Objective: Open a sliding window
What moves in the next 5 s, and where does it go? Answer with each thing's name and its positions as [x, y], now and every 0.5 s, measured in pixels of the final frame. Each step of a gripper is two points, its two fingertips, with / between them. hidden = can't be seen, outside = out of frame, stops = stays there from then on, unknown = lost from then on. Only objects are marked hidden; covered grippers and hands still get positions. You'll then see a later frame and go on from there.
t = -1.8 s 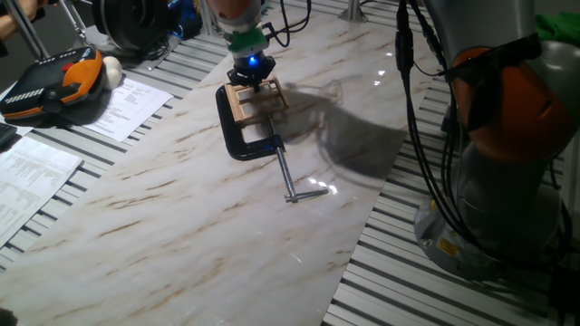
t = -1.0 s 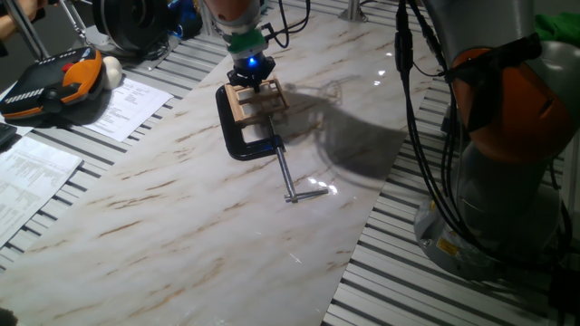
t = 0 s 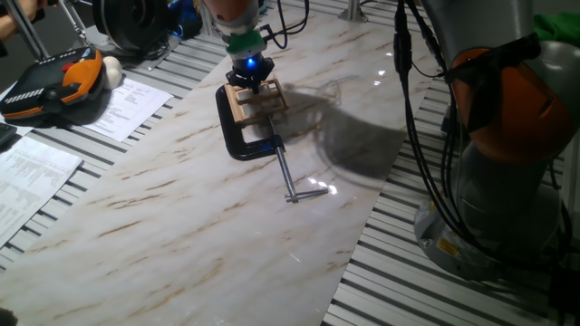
gripper: [254, 90]/[254, 90] [252, 90]/[252, 90] [250, 91]/[250, 91] [248, 92]/[248, 92] [247, 92]/[247, 92] [245, 93]/[245, 93] [244, 93]/[244, 93] [243, 94]/[243, 94] [242, 94]/[242, 94] [246, 86]/[246, 86] [252, 78]/[252, 78]

